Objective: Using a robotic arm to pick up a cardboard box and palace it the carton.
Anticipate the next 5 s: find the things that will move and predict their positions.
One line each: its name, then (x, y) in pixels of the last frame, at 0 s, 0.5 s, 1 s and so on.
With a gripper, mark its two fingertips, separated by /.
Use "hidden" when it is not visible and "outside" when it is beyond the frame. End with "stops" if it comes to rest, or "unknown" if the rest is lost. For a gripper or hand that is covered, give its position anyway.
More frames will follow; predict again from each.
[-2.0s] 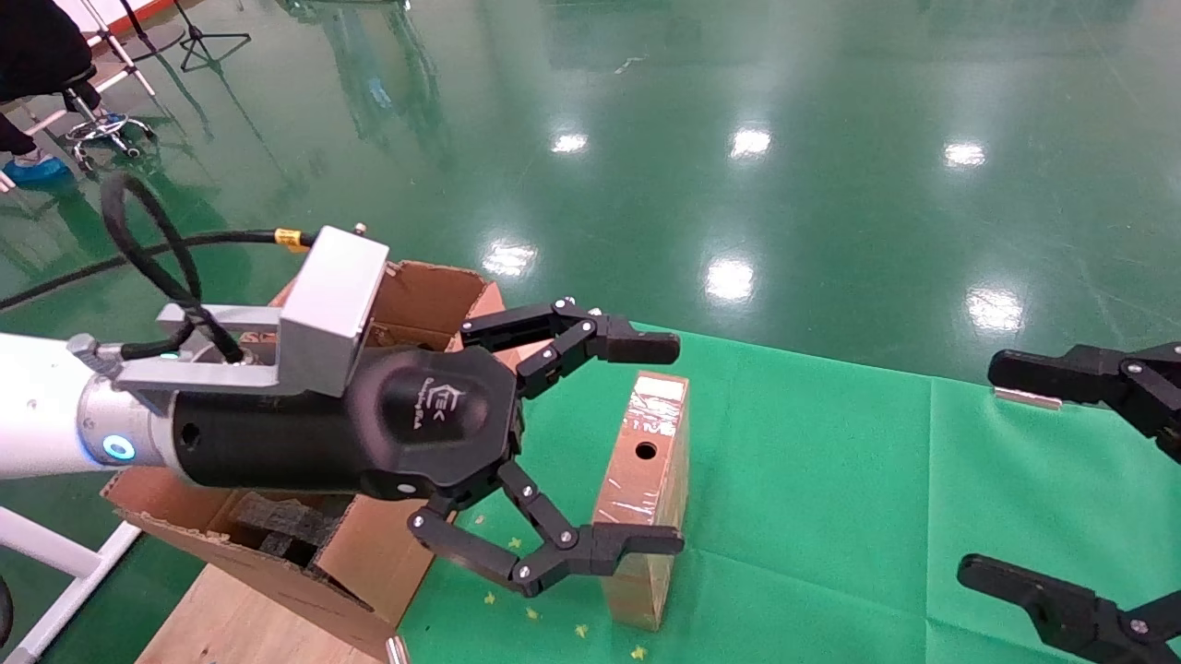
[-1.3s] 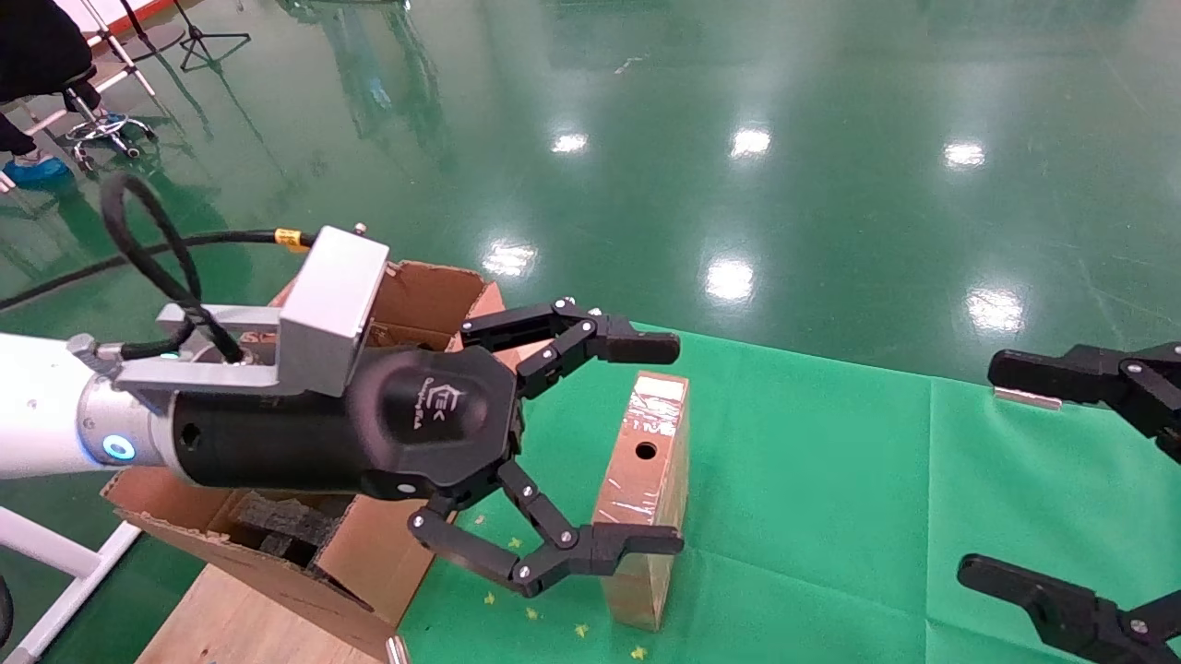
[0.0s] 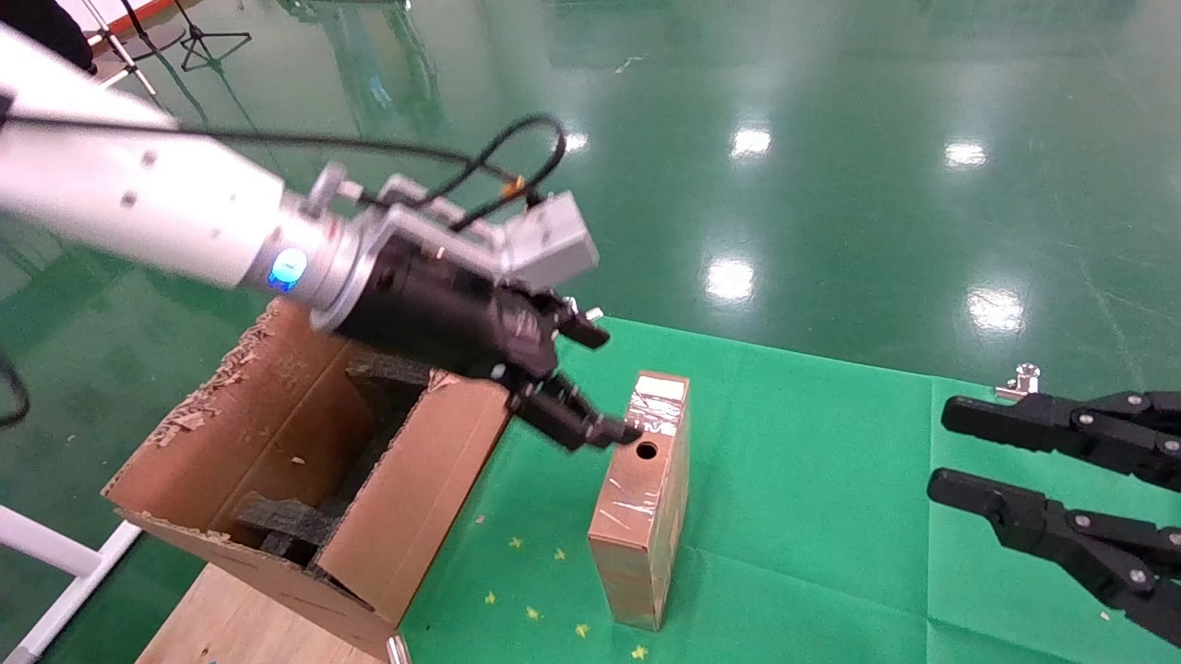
small brown cardboard box: (642, 498) (642, 498) (642, 498) (642, 498) (635, 496) (623, 493) (558, 469) (411, 414) (264, 360) (263, 412) (266, 432)
left gripper: (605, 339)/(638, 433) (664, 411)/(679, 444) (674, 454)/(684, 473) (674, 471)/(683, 492) (667, 466)/(676, 488) (653, 453)/(660, 473) (583, 425)/(589, 444) (430, 376)/(434, 392) (277, 326)/(279, 339) (272, 378)/(272, 391) (272, 404)/(272, 417)
right gripper: (945, 413)/(930, 485) (942, 435)/(936, 462) (941, 441)/(937, 456) (940, 439)/(936, 457) (949, 420)/(939, 482) (966, 392)/(944, 522) (979, 373)/(949, 550) (985, 370)/(954, 559) (991, 367)/(960, 568) stops

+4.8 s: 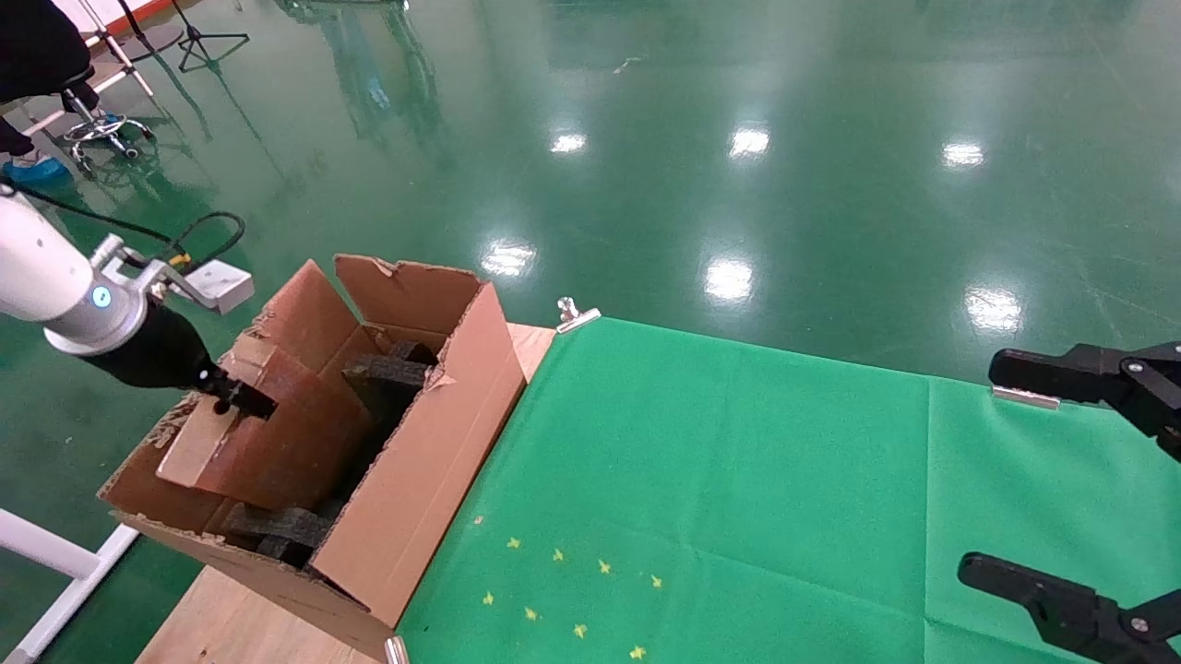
small brown cardboard box: (264, 428) (269, 437) (312, 467) (347, 491) stops
left gripper: (269, 400)/(269, 413) (277, 409)/(277, 422) (306, 359)/(307, 370) (349, 308)/(349, 319) (399, 314)/(425, 350) (463, 325)/(507, 384) (583, 356)/(616, 433) (622, 354)/(642, 486) (662, 351)/(667, 538) (677, 350)/(680, 551) (677, 349)/(683, 543)

